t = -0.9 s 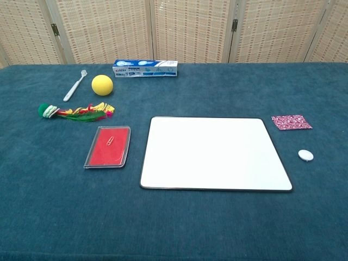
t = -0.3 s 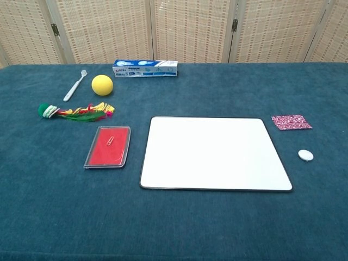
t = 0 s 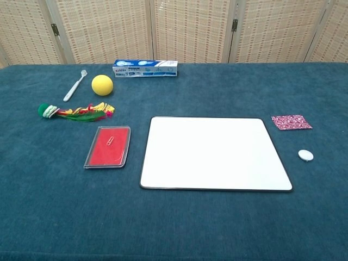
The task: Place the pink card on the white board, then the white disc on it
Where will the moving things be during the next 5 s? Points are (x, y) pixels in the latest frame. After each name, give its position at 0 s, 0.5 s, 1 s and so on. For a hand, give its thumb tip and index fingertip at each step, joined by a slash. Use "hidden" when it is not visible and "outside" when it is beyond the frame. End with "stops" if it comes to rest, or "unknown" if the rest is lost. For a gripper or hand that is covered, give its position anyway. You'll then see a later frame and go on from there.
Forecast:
pink patterned card: (291, 122) (291, 122) (291, 122) (291, 122) (291, 122) (291, 122) (289, 122) (280, 119) (253, 122) (240, 137) (240, 137)
five-fingered robot hand: outside (347, 102)/(340, 82) (326, 114)/(310, 94) (321, 125)/(303, 103) (309, 129)/(293, 107) (301, 130)/(287, 109) (297, 128)/(287, 114) (287, 122)/(281, 113) (262, 125)/(253, 113) (258, 142)/(239, 116) (291, 140)/(270, 118)

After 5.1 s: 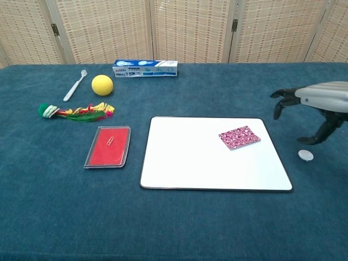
white disc: (306, 156) (306, 156) (306, 156) (306, 156) (307, 156) (295, 143) (263, 128) (240, 132) (238, 135) stops
five-fingered robot hand: (298, 140)/(276, 118) (324, 152)/(303, 132) (316, 163)/(296, 142) (314, 164)/(297, 147) (313, 163)/(300, 152) (299, 147)/(289, 139) (267, 132)/(258, 124) (247, 136)/(233, 116) (252, 136)/(229, 99) outside outside

